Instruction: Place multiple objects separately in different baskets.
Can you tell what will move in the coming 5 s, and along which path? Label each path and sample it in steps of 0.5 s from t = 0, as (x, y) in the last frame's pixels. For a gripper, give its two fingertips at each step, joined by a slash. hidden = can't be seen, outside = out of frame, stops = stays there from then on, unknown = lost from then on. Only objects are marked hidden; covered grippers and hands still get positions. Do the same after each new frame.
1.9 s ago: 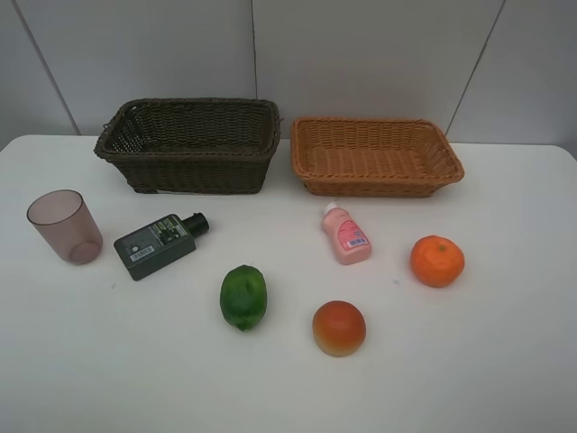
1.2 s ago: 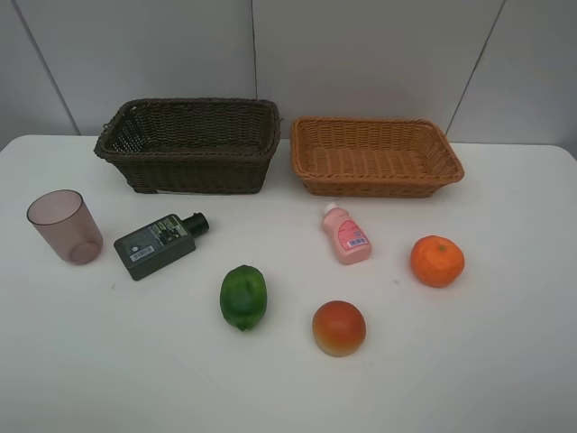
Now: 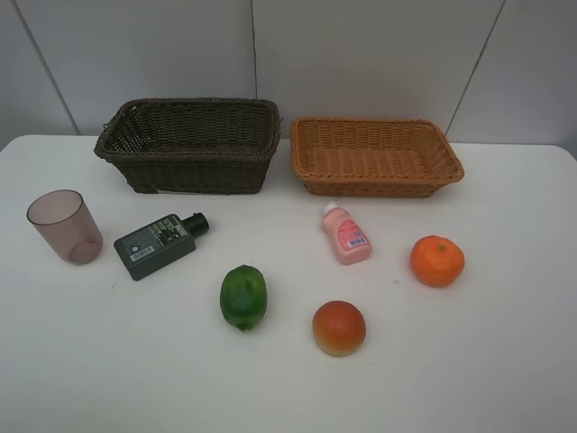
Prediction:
orange: (437, 262) (437, 262) (437, 262) (437, 262) (437, 262) (437, 262) (437, 262) (439, 262) (441, 261) (444, 254) (436, 182)
robot gripper: outside (472, 180)/(552, 176) (415, 240)/(481, 237) (414, 246)/(480, 246) (413, 252)/(479, 255) (407, 252)/(471, 257) (405, 262)/(468, 267) (408, 265)/(467, 269) (410, 265)/(467, 269) (412, 258)/(470, 261) (405, 191)/(463, 185)

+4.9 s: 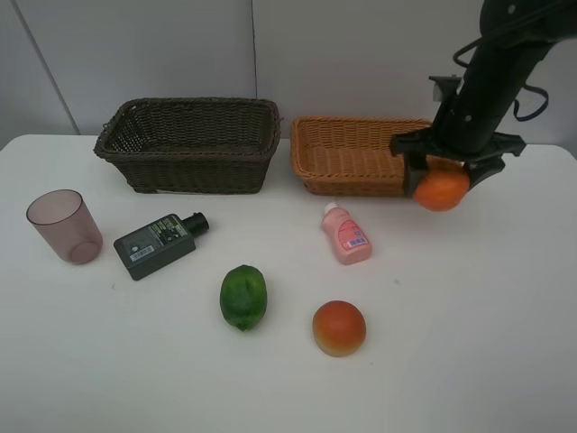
orange: (441, 185) (410, 169) (379, 153) (344, 140) (328, 135) hidden (328, 135) hidden hidden hidden hidden
robot gripper: (409, 194)/(468, 189) (382, 173)/(434, 168) (354, 151)/(401, 148) (340, 141)/(391, 135) (313, 168)/(371, 151) (266, 242)/(333, 219) (221, 288)/(300, 272) (199, 289)/(281, 281) (201, 294)/(279, 284) (206, 302)/(280, 289) (218, 304)/(274, 295)

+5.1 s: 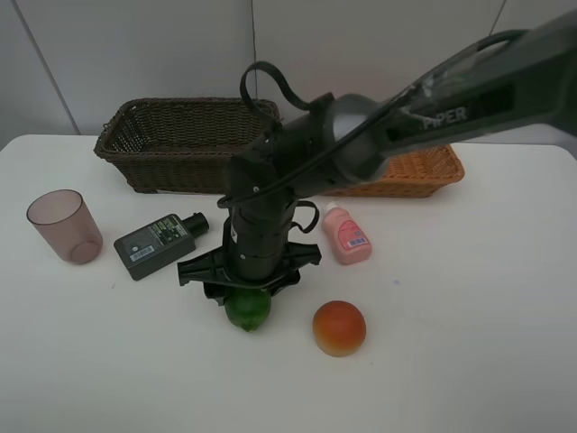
green lime: (248, 300) (247, 299) (250, 249) (299, 170) (360, 137) (394, 114) (385, 112) (379, 128) (373, 145) (369, 152) (367, 151)
robot gripper: (223, 304)/(271, 296) (222, 303)/(271, 294) (223, 259)/(273, 241) (272, 180)/(320, 162) (337, 146)/(383, 134) (371, 121)/(416, 113) (363, 114)/(405, 109) (361, 124)/(409, 117) (358, 133)/(412, 124) (362, 176)/(404, 156) (371, 252)/(386, 210)

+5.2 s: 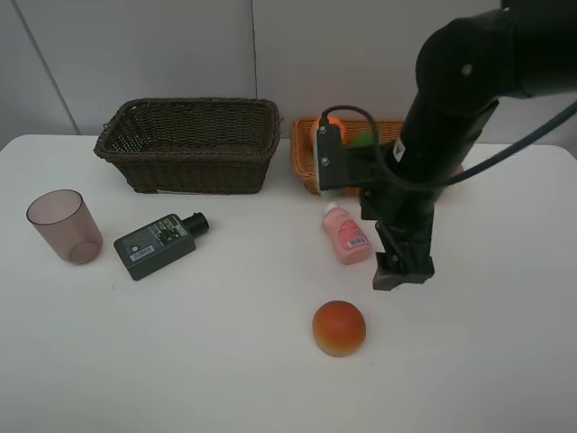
red-yellow peach: (339, 328) (339, 328) (339, 328) (339, 328) (339, 328) (339, 328) (339, 328) (339, 328) (318, 285) (345, 226) (387, 163)
robot gripper: (376, 288)/(377, 236) (379, 327)/(348, 268) (366, 347)/(333, 284) (361, 358)/(327, 297) (358, 362)/(325, 301) (356, 364)/(325, 304) (350, 354)/(327, 306) (350, 353)/(327, 307) (317, 309)/(317, 265) (336, 244)/(354, 214) (370, 173)/(406, 160)

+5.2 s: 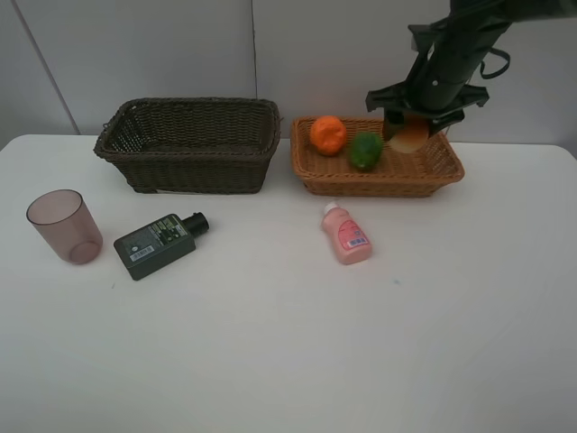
red-yellow peach: (408, 133) (407, 144) (408, 151) (408, 158) (412, 161) stops
robot gripper: (387, 139)/(431, 134) (388, 150)/(430, 146) (387, 155)/(435, 151) (372, 159)/(429, 151) (335, 191)/(393, 177) (321, 221)/(380, 206) (320, 230)/(376, 214) (318, 240)/(373, 222) (319, 245)/(369, 228) (324, 243)/(364, 228) (329, 242)/(363, 229)

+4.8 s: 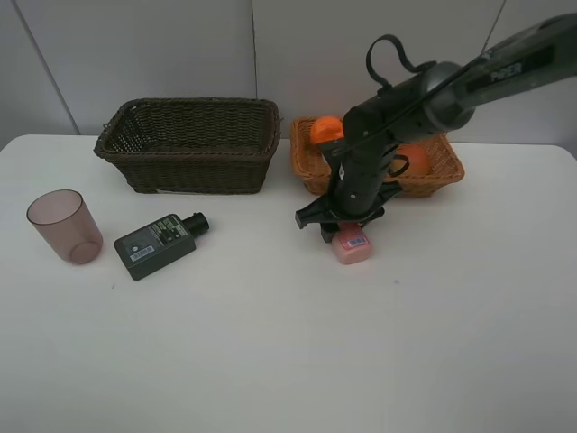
pink bottle: (346, 234) (330, 214) (288, 166) (251, 126) (231, 116) (218, 112) (227, 127) (231, 136) stops
robot gripper: (327, 242)/(362, 228) (310, 221)/(346, 207) (267, 172)/(307, 158) (229, 131)/(270, 117) (212, 123)/(245, 113) (201, 120)/(228, 113) (210, 132)/(243, 125) (220, 135)/(268, 128) (306, 161)/(360, 158) (442, 155)/(499, 156) (526, 111)/(575, 113)

